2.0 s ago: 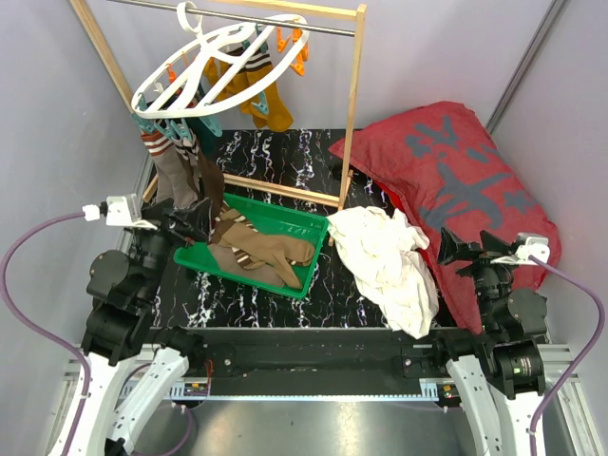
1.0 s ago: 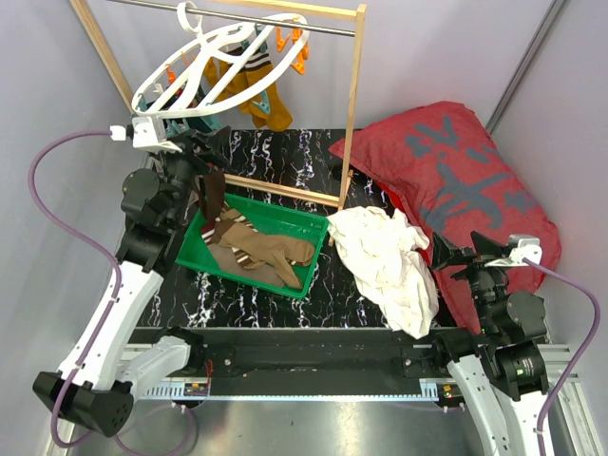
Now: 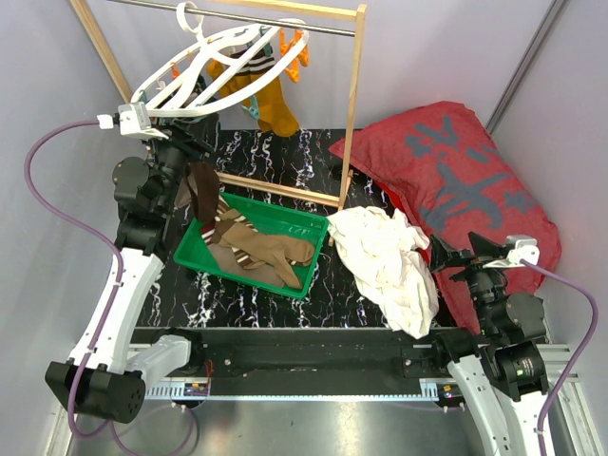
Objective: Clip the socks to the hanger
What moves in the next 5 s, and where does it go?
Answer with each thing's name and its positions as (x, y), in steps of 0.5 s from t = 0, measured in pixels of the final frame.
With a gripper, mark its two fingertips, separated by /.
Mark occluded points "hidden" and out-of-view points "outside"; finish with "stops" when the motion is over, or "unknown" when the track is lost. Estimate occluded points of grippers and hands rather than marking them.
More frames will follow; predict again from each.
tan sock: (274, 256) (274, 256) (274, 256) (274, 256) (274, 256) (274, 256) (274, 256) (289, 260) (303, 274) stops
tan sock: (269, 243) (269, 243) (269, 243) (269, 243) (269, 243) (269, 243) (269, 243) (282, 249) (294, 267) stops
white oval clip hanger: (219, 66) (218, 67) (211, 71) (217, 74) (223, 75) (229, 74) (230, 72) (234, 73) (240, 75) stops
green plastic basket: (252, 245) (252, 245) (252, 245) (252, 245) (252, 245) (252, 245) (252, 245) (268, 249) (286, 271) stops
wooden rack with metal rail: (230, 106) (230, 106) (230, 106) (230, 106) (230, 106) (230, 106) (230, 106) (238, 104) (245, 101) stops
robot's left gripper: (198, 115)/(214, 112) (202, 114)/(206, 113) (199, 115)/(201, 115) (193, 121)/(195, 121) (190, 126)/(192, 126) (193, 124)/(195, 123) (194, 121)/(196, 121) (195, 122)/(197, 122) stops
robot's right gripper: (433, 232)/(469, 231) (405, 230)/(435, 227) (373, 236)/(394, 236) (371, 222)/(390, 223) (369, 171)/(392, 174) (333, 190)/(359, 190) (277, 248)/(299, 234) (298, 269)/(322, 255) (302, 255)/(326, 239) (256, 261)/(266, 247) (254, 271)/(259, 264)

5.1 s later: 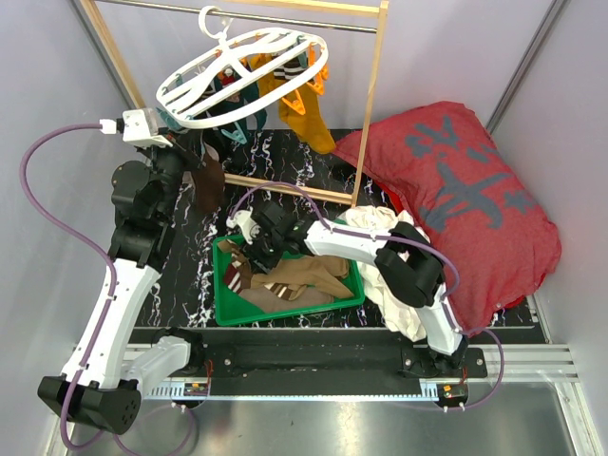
tan sock: (304, 276) (304, 276) (304, 276) (306, 278) (306, 278) (307, 277) (303, 273) (280, 250) (260, 227) (241, 209) (232, 206)
white oval clip hanger: (242, 75) (243, 75) (243, 75) (243, 75) (243, 76) (243, 77) (244, 77) (246, 79) (252, 78) stops
robot's left gripper: (195, 126)/(197, 126) (197, 127)/(199, 126) (196, 128)/(198, 127) (196, 128)/(198, 127) (197, 128)/(199, 128) (196, 130)/(198, 130) (197, 130)/(199, 130) (198, 132)/(200, 132) (203, 132)/(204, 131) stops
robot's right gripper: (254, 272)/(258, 264) (259, 272)/(259, 272) (257, 266)/(258, 265) (254, 274)/(257, 268) (257, 265)/(257, 264) (259, 272)/(262, 266) (262, 269)/(262, 269) (250, 214)/(250, 214) (241, 185)/(241, 185) (228, 173)/(228, 173) (222, 167)/(222, 167)

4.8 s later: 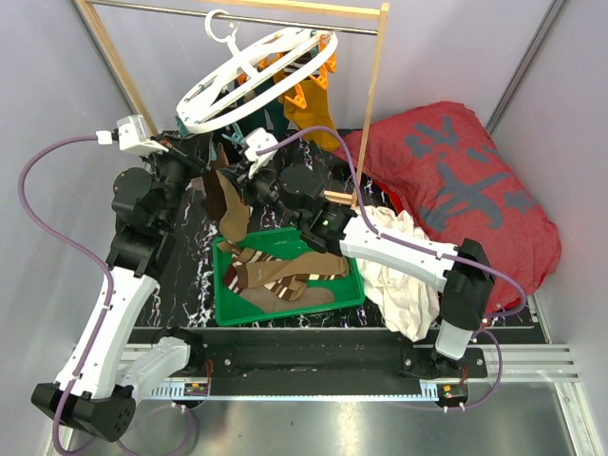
tan sock: (232, 205) (233, 206) (234, 209) (231, 209) (232, 200) (242, 182) (273, 177) (288, 177) (291, 177) (265, 179) (240, 181)
robot's left gripper: (206, 132)/(208, 132) (207, 133)/(209, 132) (208, 133)/(209, 133) (209, 134)/(211, 133) (207, 144)/(220, 141) (199, 153)/(221, 148) (201, 158)/(227, 153) (180, 156)/(207, 144) (164, 154)/(191, 140) (158, 154)/(185, 139) (149, 160)/(182, 142)
robot's right gripper: (224, 167)/(224, 167) (221, 168)/(221, 168) (220, 166)/(220, 166) (218, 166)/(218, 166) (218, 163)/(218, 163) (222, 186)/(240, 171) (263, 226)/(283, 206) (278, 279)/(290, 258) (271, 280)/(279, 263) (263, 278)/(269, 265) (263, 274)/(264, 273)

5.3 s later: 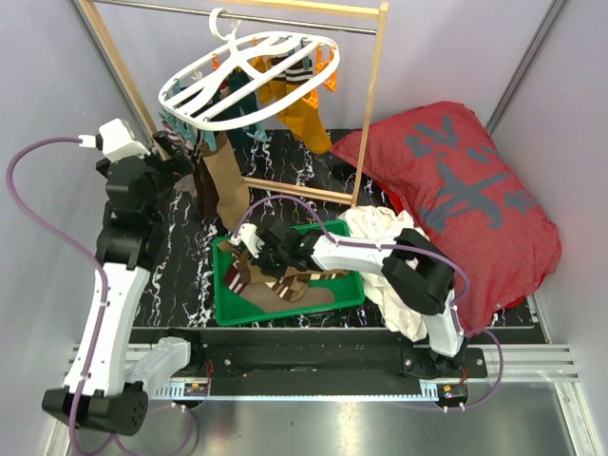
robot's left gripper: (142, 164)/(178, 147) (181, 156)/(217, 153) (213, 144)/(239, 143) (214, 139)/(229, 137) (215, 136)/(221, 135) (215, 133)/(223, 132) (221, 129)/(224, 129) (220, 127)/(223, 127) (222, 127)/(224, 126) (219, 130)/(231, 129) (212, 133)/(236, 131)
robot's right gripper: (265, 271)/(265, 271) (268, 271)/(268, 271) (269, 271)/(270, 270) (266, 269)/(268, 266) (266, 259)/(270, 254) (266, 226)/(276, 214) (256, 171)/(271, 156) (241, 151)/(257, 131) (231, 151)/(240, 135) (235, 147)/(235, 147) (235, 147)/(235, 147)

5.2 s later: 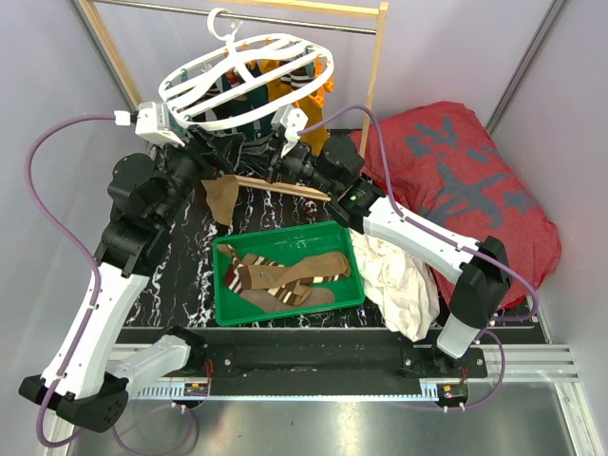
robot's left gripper: (217, 136)/(241, 133) (222, 133)/(236, 131) (226, 132)/(229, 131) stops
robot's right gripper: (234, 148)/(234, 148) (233, 151)/(233, 151) (234, 150)/(234, 150) (249, 197)/(261, 179) (257, 269)/(260, 258) (255, 288)/(257, 279) (255, 282)/(256, 279) (251, 276)/(251, 276) (255, 262)/(255, 262) (276, 244)/(276, 244) (273, 255)/(278, 252)

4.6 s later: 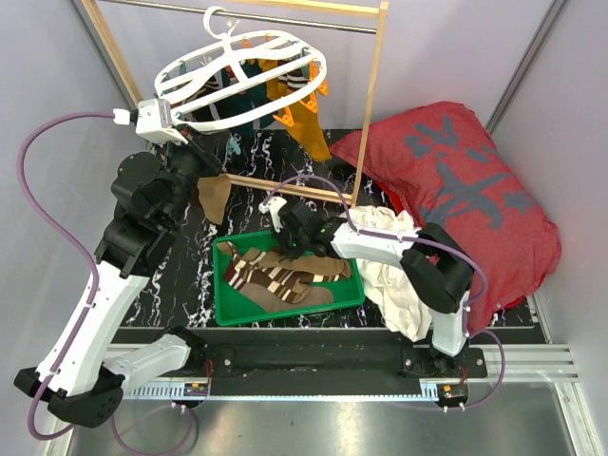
tan sock: (300, 263) (300, 263) (300, 264) (299, 266) (294, 260) (271, 215) (279, 197) (269, 203) (260, 203) stops
robot's right gripper: (283, 251)/(283, 251) (270, 254)/(280, 249) (261, 260)/(271, 257) (261, 262)/(264, 261) (267, 246)/(267, 246) (272, 183)/(272, 183) (264, 160)/(264, 160) (261, 158)/(261, 158) (253, 164)/(253, 164) stops

